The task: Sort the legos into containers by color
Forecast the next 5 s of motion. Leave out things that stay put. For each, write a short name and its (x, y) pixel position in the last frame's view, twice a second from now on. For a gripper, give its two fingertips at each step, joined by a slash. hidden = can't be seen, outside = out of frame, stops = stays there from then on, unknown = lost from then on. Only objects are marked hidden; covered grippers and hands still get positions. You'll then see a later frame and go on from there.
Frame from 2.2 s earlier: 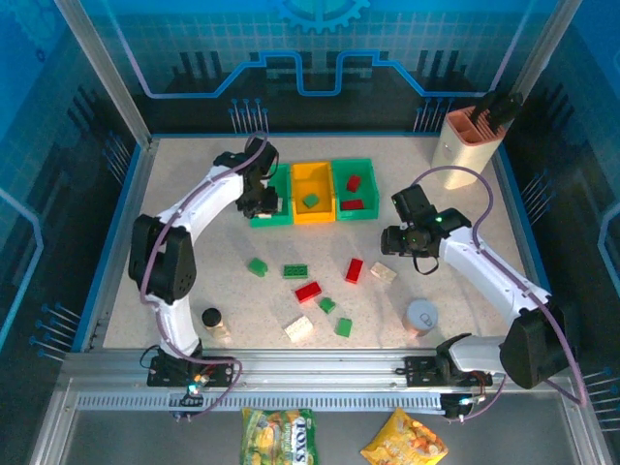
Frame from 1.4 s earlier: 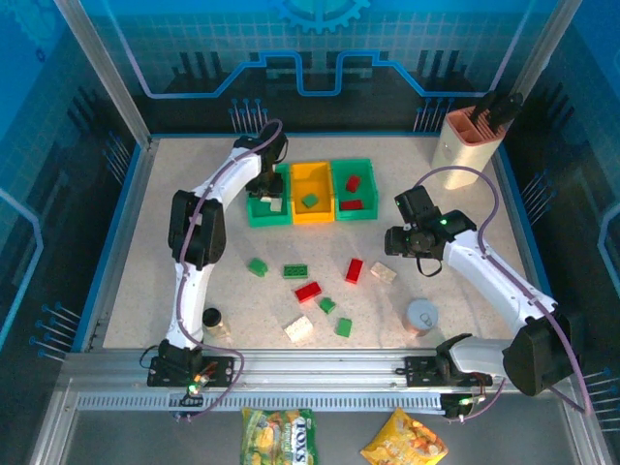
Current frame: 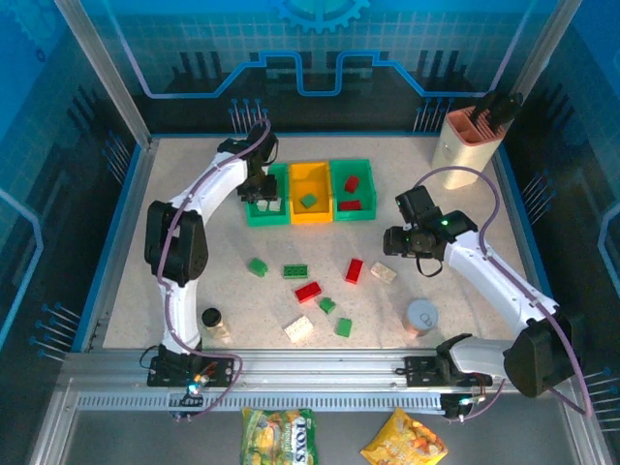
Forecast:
long red lego brick: (354, 270) (354, 270) (354, 270) (354, 270) (354, 270) (353, 269) (352, 252) (352, 216) (350, 193) (348, 179) (342, 188)
robot's left gripper: (255, 199)/(269, 199) (239, 212)/(254, 211) (219, 214)/(235, 213) (224, 222)/(239, 221) (228, 221)/(243, 220) (229, 222)/(244, 221) stops
robot's right gripper: (391, 245)/(411, 247) (377, 253)/(397, 254) (360, 262)/(379, 266) (346, 265)/(365, 270) (346, 270)/(362, 274) (349, 271)/(360, 274) (347, 260)/(357, 261) (344, 219)/(354, 219) (345, 192)/(354, 192) (340, 182)/(349, 183) (340, 184)/(351, 185)

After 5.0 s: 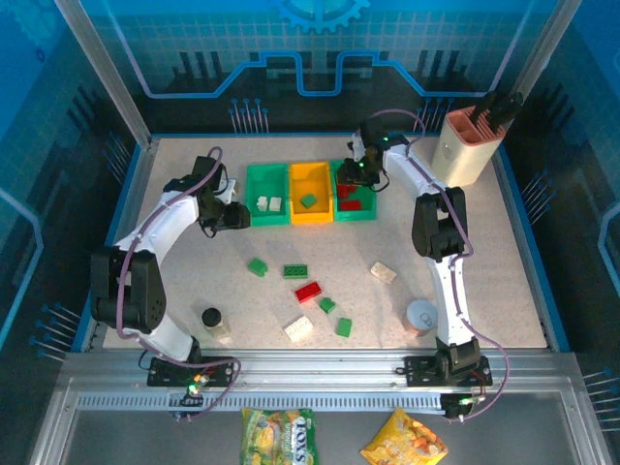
robot's left gripper: (232, 225)/(246, 224) (233, 225)/(246, 224) (240, 232)/(255, 232) (251, 250)/(271, 256) (246, 264)/(268, 271) (248, 269)/(270, 274) (252, 272)/(269, 276) (254, 272)/(267, 275) (262, 252)/(275, 254) (284, 216)/(297, 217) (304, 188)/(317, 187)
robot's right gripper: (340, 184)/(351, 185) (341, 185)/(352, 186) (348, 192)/(359, 193) (355, 206)/(366, 207) (356, 214)/(368, 215) (355, 213)/(367, 213) (355, 213)/(367, 214) (356, 213)/(368, 213) (359, 213)/(371, 213) (367, 215)/(380, 214) (376, 217)/(389, 216)

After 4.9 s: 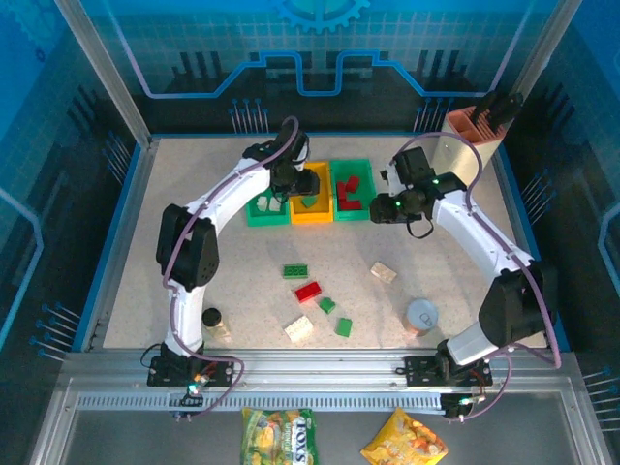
robot's left gripper: (301, 192)/(314, 191) (312, 180)/(325, 179) (310, 186)/(325, 184) (308, 185)/(325, 183) (297, 188)/(314, 186) (265, 205)/(284, 204) (228, 216)/(247, 213) (222, 223)/(239, 220) stops
robot's right gripper: (375, 215)/(388, 215) (380, 220)/(393, 219) (381, 224)/(395, 223) (382, 224)/(396, 223) (378, 235)/(392, 234) (370, 256)/(388, 250) (369, 268)/(389, 260) (369, 278)/(388, 272) (369, 281)/(385, 277) (372, 283)/(386, 281) (375, 283)/(386, 281)

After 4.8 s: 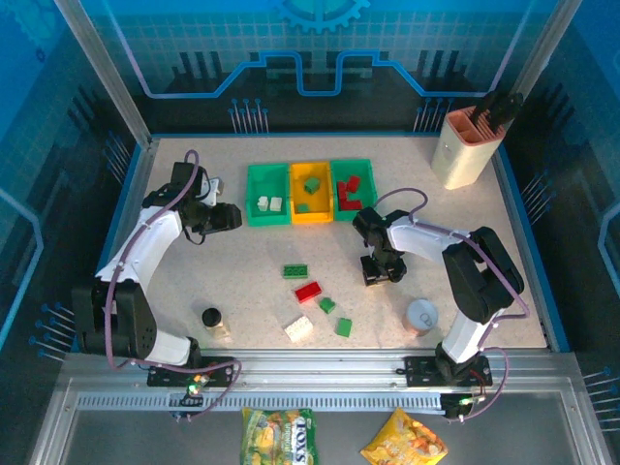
long white lego brick: (381, 274) (380, 268) (374, 249) hidden hidden hidden hidden hidden hidden (271, 189) (271, 189)
robot's right gripper: (374, 284)/(386, 282) (377, 282)/(388, 280) (367, 256)/(377, 255) (347, 229)/(357, 227) (305, 215)/(314, 214) (273, 195)/(283, 195) (258, 193)/(267, 193) (254, 186)/(266, 187) (252, 188)/(265, 187) (263, 204)/(277, 199) (286, 242)/(295, 228)

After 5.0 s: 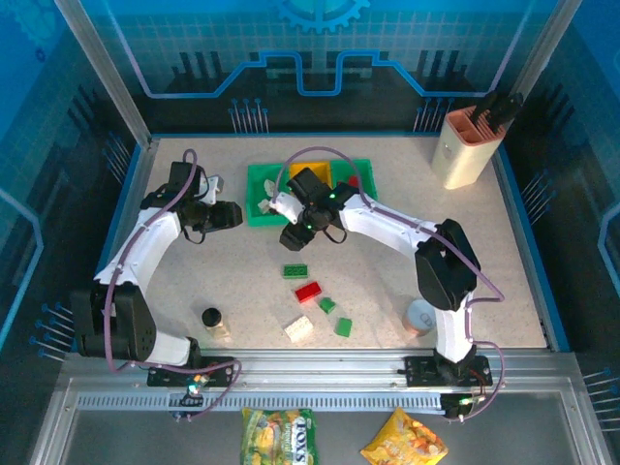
long green lego brick: (295, 271) (295, 271) (295, 271) (295, 271) (295, 271) (293, 261) (293, 236) (301, 209) hidden hidden (304, 201)
robot's right gripper: (286, 243)/(295, 229) (297, 272)/(296, 253) (296, 279)/(294, 260) (300, 280)/(298, 264) (300, 276)/(299, 267) (298, 272)/(297, 264) (293, 236)/(296, 227) (302, 216)/(308, 212) (304, 205)/(312, 205) (303, 198)/(311, 198) (299, 203)/(310, 203)

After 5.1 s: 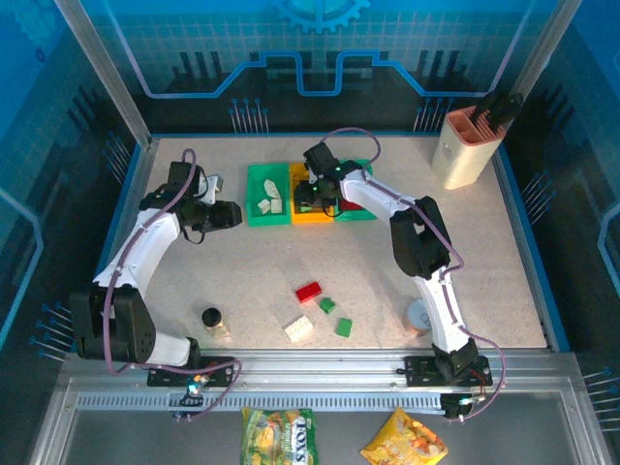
long red lego brick: (308, 292) (308, 292) (308, 292) (308, 292) (308, 292) (308, 292) (308, 292) hidden hidden (311, 277) (328, 264)
robot's right gripper: (299, 203)/(310, 203) (298, 197)/(310, 197) (301, 208)/(312, 205) (301, 236)/(307, 226) (305, 273)/(303, 258) (309, 297)/(302, 281) (311, 303)/(304, 286) (310, 302)/(305, 290) (305, 297)/(302, 287) (302, 280)/(306, 271) (314, 268)/(322, 265)

